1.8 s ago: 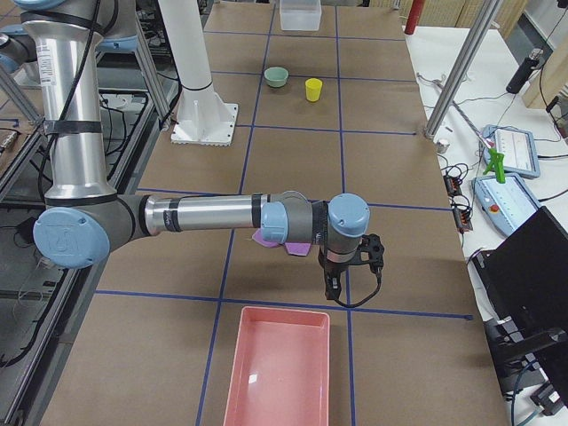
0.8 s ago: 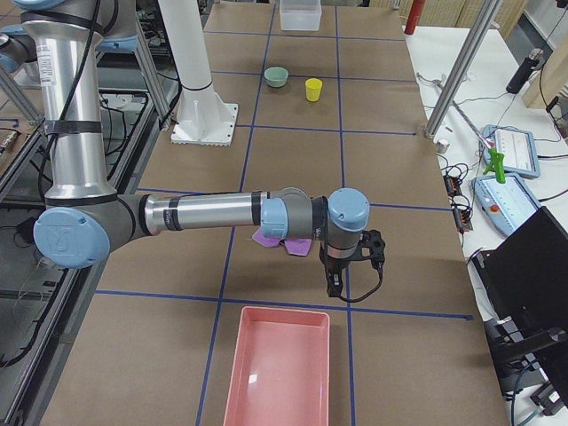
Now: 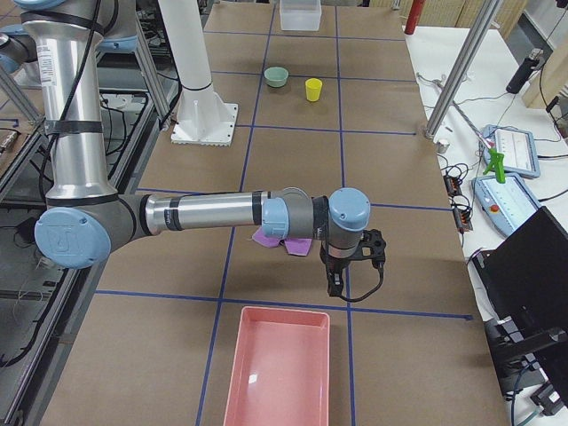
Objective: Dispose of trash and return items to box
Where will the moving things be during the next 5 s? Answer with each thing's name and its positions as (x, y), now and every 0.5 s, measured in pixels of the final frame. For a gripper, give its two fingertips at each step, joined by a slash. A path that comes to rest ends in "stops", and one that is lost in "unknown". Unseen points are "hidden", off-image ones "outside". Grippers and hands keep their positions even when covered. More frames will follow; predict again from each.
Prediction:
yellow cup: (313, 90) (313, 90) (313, 90) (313, 90) (313, 90) (313, 90) (313, 90) (313, 90) (314, 85) (322, 63) (337, 34)
robot's left gripper: outside/(323, 3) outside/(322, 5) (330, 6)/(330, 11) (332, 27)/(334, 33) (312, 48)/(314, 55) (306, 68)/(310, 75) (312, 79)/(317, 86) (311, 88)/(314, 93) (310, 87)/(310, 87) (318, 67)/(318, 67) (334, 32)/(335, 32)
robot's right gripper: (330, 260)/(332, 291) (331, 259)/(334, 290) (340, 251)/(344, 282) (335, 255)/(339, 286) (334, 255)/(337, 285) (334, 253)/(336, 283) (333, 250)/(335, 280) (332, 245)/(335, 275) (330, 237)/(333, 266) (321, 209)/(325, 235) (306, 209)/(312, 231)

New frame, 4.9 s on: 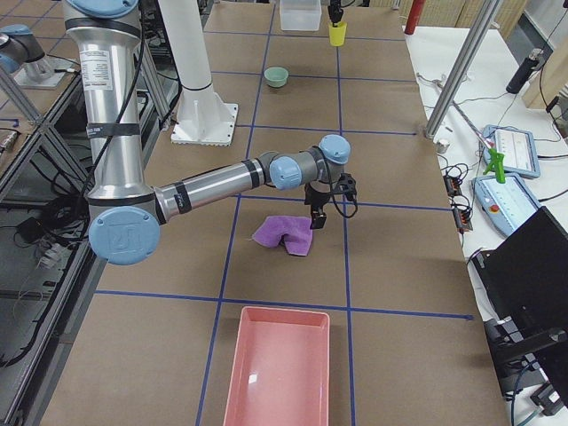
purple cloth: (286, 233) (285, 233) (284, 233) (288, 231) (295, 228) (301, 224) (310, 220) (318, 216) (322, 216) (323, 217) (319, 242)
yellow cup: (337, 34) hidden hidden hidden hidden hidden hidden (302, 11) (302, 15) stops
robot's left gripper: (333, 38)/(333, 38) (337, 2)/(337, 3) outside outside outside outside (304, 4)/(304, 4) (301, 13)/(301, 13) (303, 11)/(302, 15) outside outside
robot's right gripper: (308, 207)/(313, 229) (299, 221)/(306, 242) (297, 234)/(301, 245) (299, 236)/(299, 237) (302, 221)/(302, 222) (307, 211)/(308, 211) (312, 204)/(312, 204) (320, 203)/(320, 204) (325, 200)/(325, 200) (325, 198)/(325, 199) (318, 228)/(318, 228)

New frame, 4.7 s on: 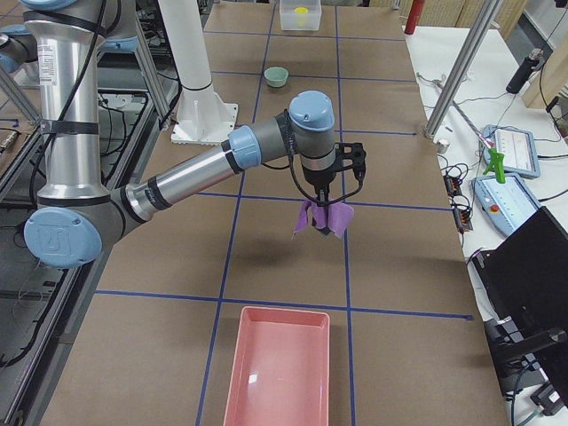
purple cloth: (324, 217) (316, 253) (309, 289) (302, 320) (295, 335) (290, 347) (287, 353) (285, 361) (283, 371) stops
pale green bowl: (276, 76) (276, 76) (276, 76) (276, 76) (276, 76) (276, 76) (276, 76) (277, 75) (279, 72) (295, 53) (314, 29)
robot's left gripper: outside outside (315, 15)/(317, 19) (302, 43)/(305, 47) (289, 65)/(291, 71) (282, 70)/(284, 76) (279, 73)/(281, 79) (279, 76)/(280, 78) (278, 73)/(278, 73) (287, 59)/(287, 59) (309, 35)/(309, 35)
robot's right gripper: (324, 204)/(324, 205) (315, 240)/(316, 241) (312, 279)/(312, 280) (303, 315)/(303, 315) (297, 333)/(297, 334) (293, 340)/(293, 341) (291, 346)/(291, 347) (288, 351)/(288, 352) (291, 351)/(290, 366) (298, 327)/(299, 363) (315, 281)/(319, 315)

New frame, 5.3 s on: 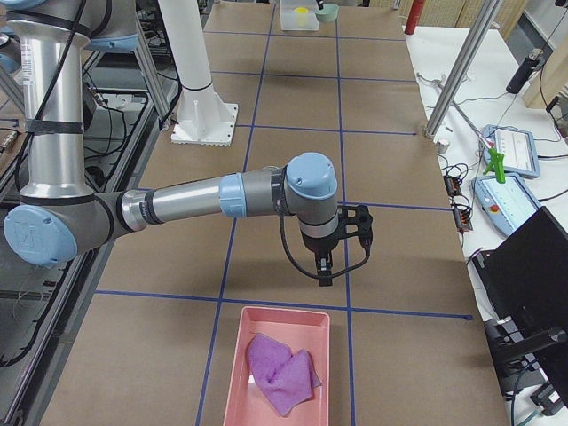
pale green bowl: (327, 12) hidden hidden hidden (298, 0) (295, 2) stops
robot's left gripper: (320, 15)/(320, 15) outside outside outside outside outside/(291, 1) outside outside outside outside outside/(320, 0)
robot's right gripper: (325, 250)/(327, 283) (326, 223)/(327, 253) (326, 207)/(327, 236) (325, 201)/(325, 229) (325, 200)/(326, 228) (325, 201)/(326, 228) (325, 201)/(325, 229) (323, 209)/(323, 236) (322, 226)/(320, 254) (319, 241)/(316, 270) (312, 247)/(308, 277)

